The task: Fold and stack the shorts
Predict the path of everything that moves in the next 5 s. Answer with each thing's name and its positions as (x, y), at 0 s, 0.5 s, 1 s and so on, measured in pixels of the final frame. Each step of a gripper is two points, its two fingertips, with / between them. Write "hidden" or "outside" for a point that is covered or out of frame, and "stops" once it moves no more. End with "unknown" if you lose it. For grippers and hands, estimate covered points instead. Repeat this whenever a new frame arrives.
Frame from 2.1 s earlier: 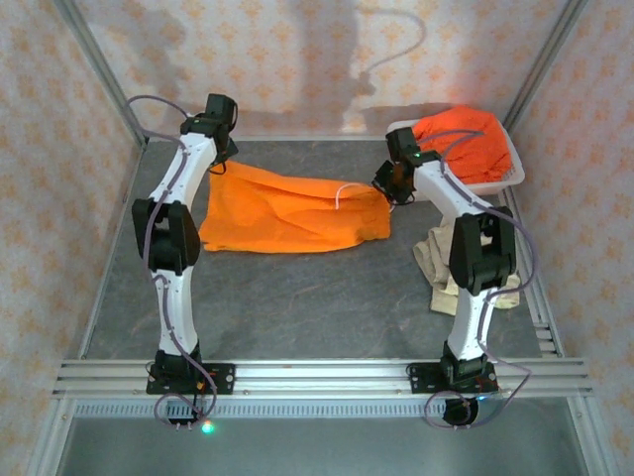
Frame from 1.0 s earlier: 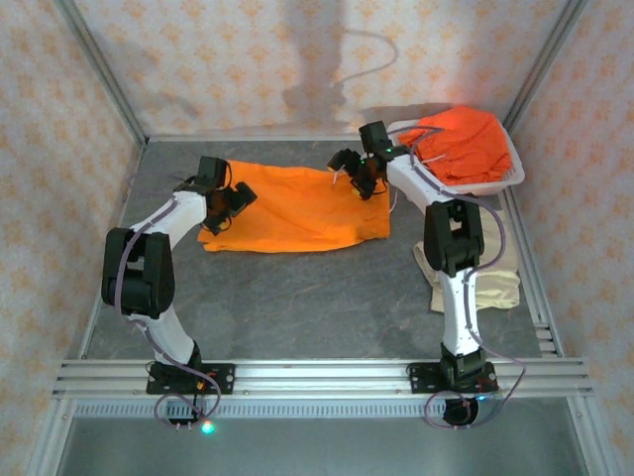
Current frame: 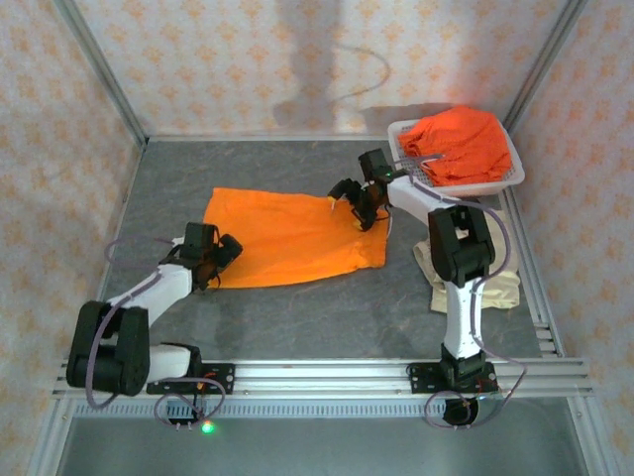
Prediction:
light orange shorts: (285, 237) (284, 243) (284, 245) (290, 247) (291, 247) (291, 247) (294, 246) (287, 244) (323, 239) (358, 233) (331, 238)
robot's left gripper: (209, 272)/(232, 248) (201, 237)/(225, 212) (217, 264)/(241, 241) (213, 270)/(237, 247) (206, 249)/(231, 229) (208, 251)/(233, 231) (210, 254)/(236, 235) stops
robot's right gripper: (333, 201)/(353, 222) (335, 184)/(355, 208) (327, 230)/(348, 253) (332, 242)/(355, 264) (368, 224)/(400, 236) (374, 246)/(396, 252) (380, 249)/(388, 251) (377, 243)/(379, 244) (408, 230)/(411, 230) (425, 197)/(428, 196) (371, 197)/(373, 196)

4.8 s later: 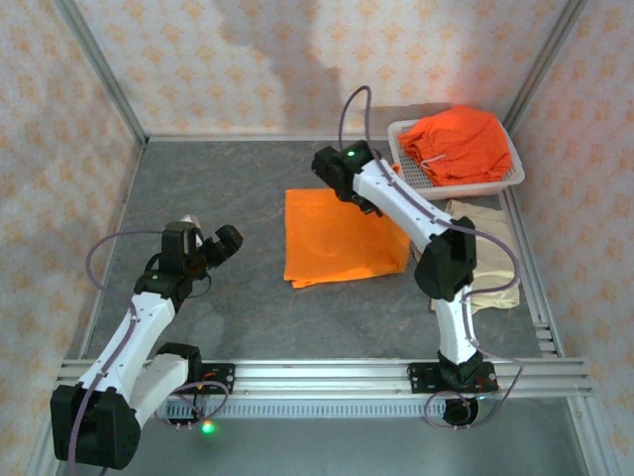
light orange shorts: (347, 232) (308, 247) (308, 245) (307, 244) (308, 243) (303, 243) (274, 252) (262, 255) (283, 250) (292, 257) (295, 263)
robot's left gripper: (210, 255)/(235, 235) (211, 257)/(236, 237) (225, 252)/(248, 230) (273, 262)/(297, 244) (289, 266)/(302, 257) (296, 232)/(296, 231) (250, 262)/(250, 262) (236, 283)/(237, 282) (285, 260)/(285, 260) (324, 219)/(324, 219) (267, 260)/(268, 260)
robot's right gripper: (394, 194)/(396, 193) (313, 227)/(325, 223) (309, 207)/(344, 211) (354, 218)/(387, 228) (366, 220)/(398, 232) (380, 216)/(412, 230) (381, 224)/(413, 239) (363, 232)/(392, 245) (351, 227)/(382, 237) (391, 217)/(424, 230) (381, 228)/(412, 241)

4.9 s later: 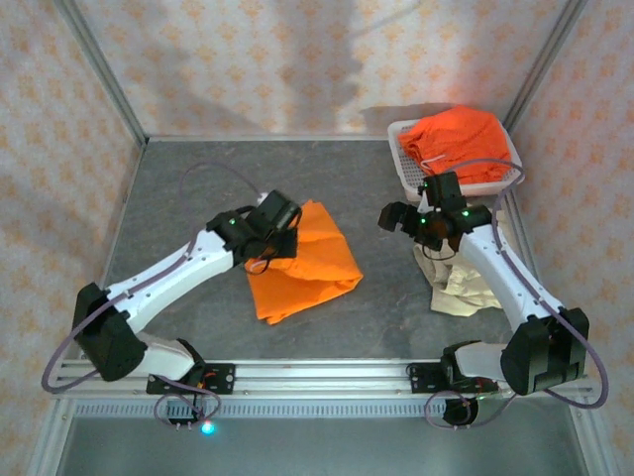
light orange shorts: (299, 262) (278, 267) (278, 267) (277, 266) (277, 263) (277, 261) (325, 253) (380, 246) (417, 250) (445, 250) (463, 249)
robot's left gripper: (285, 243)/(286, 243) (239, 278)/(261, 274) (260, 257)/(290, 244) (253, 286)/(282, 270) (256, 283)/(284, 267) (257, 281)/(285, 265) (252, 258)/(281, 245) stops
robot's right gripper: (385, 222)/(416, 235) (361, 241)/(390, 251) (334, 244)/(362, 253) (321, 247)/(347, 257) (303, 255)/(325, 262) (305, 260)/(312, 262) (343, 249)/(344, 249) (415, 237)/(415, 237) (448, 221)/(449, 221) (470, 214)/(471, 214) (500, 215)/(501, 214)

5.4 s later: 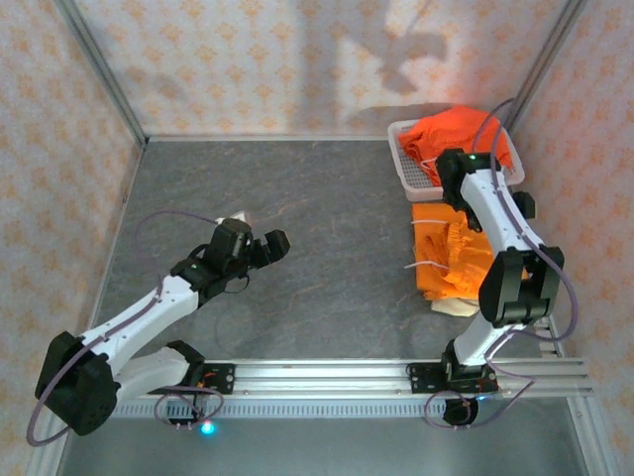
red-orange shorts: (459, 146) (459, 146) (459, 145) (460, 144) (448, 141) (413, 134) (378, 128) (362, 148) (357, 186) (353, 223) (341, 229)
robot's left gripper: (254, 252)/(283, 240) (251, 249)/(280, 238) (243, 252)/(273, 240) (241, 254)/(271, 242) (240, 257)/(271, 245) (239, 258)/(269, 246) (239, 260)/(269, 248) (232, 255)/(261, 241) (224, 251)/(252, 238) (259, 241)/(289, 232) (299, 237)/(317, 235)
robot's right gripper: (496, 223)/(530, 216) (430, 151)/(468, 158) (415, 145)/(436, 154) (415, 152)/(426, 158) (424, 147)/(424, 147) (425, 101)/(425, 101) (390, 58)/(390, 58) (325, 94)/(325, 94) (383, 208)/(388, 207) (384, 219)/(422, 222) (396, 214)/(434, 223)

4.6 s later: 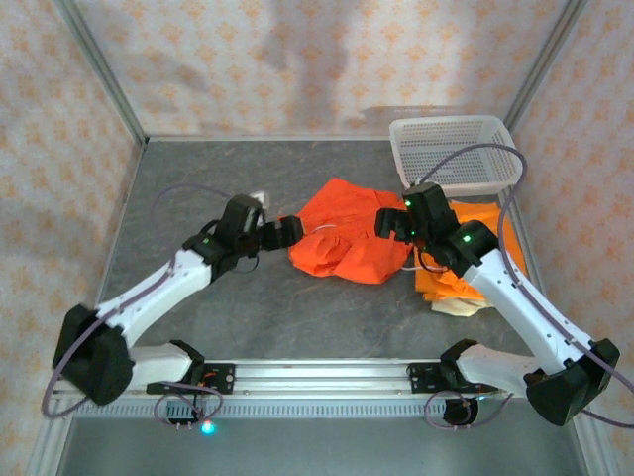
red-orange shorts: (352, 231) (338, 229) (313, 223) (236, 201) (214, 203) (229, 221) (241, 235) (241, 235) (239, 231) (237, 227) (235, 222)
robot's left gripper: (268, 234)/(298, 227) (304, 242)/(313, 241) (253, 174)/(253, 174) (213, 98)/(213, 98) (282, 255)/(296, 260) (198, 217)/(233, 203) (175, 244)/(197, 219) (173, 242)/(193, 218) (175, 222)/(190, 203) (186, 214)/(192, 207) (182, 183)/(182, 183)
robot's right gripper: (385, 219)/(424, 224) (397, 214)/(435, 223) (389, 212)/(426, 220) (379, 204)/(416, 211) (381, 217)/(417, 224) (335, 228)/(367, 235) (292, 230)/(318, 236) (303, 240)/(312, 240) (307, 241)/(308, 241) (307, 242)/(307, 242) (327, 222)/(327, 222)

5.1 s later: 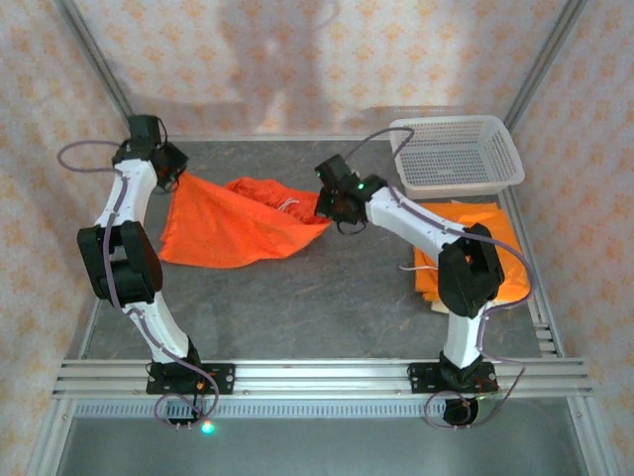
red-orange shorts: (235, 221) (262, 130) (273, 150) (280, 197) (286, 244) (286, 244) (286, 244) (286, 244) (280, 239) (274, 240) (274, 242)
robot's left gripper: (178, 169)/(178, 169) (139, 67)/(139, 67) (149, 198)/(149, 198) (165, 285)/(167, 281) (143, 218)/(171, 191) (222, 160)/(245, 145) (242, 176)/(262, 166) (249, 173)/(256, 169) (220, 166)/(220, 166) (179, 208)/(190, 198) (178, 186)/(199, 163)
robot's right gripper: (329, 211)/(329, 211) (352, 94)/(352, 94) (367, 183)/(367, 183) (366, 275)/(366, 275) (373, 278)/(374, 278) (375, 277)/(375, 277) (375, 278)/(375, 279) (375, 279)/(375, 280) (375, 280)/(375, 280) (373, 280)/(375, 281) (352, 228)/(386, 237)

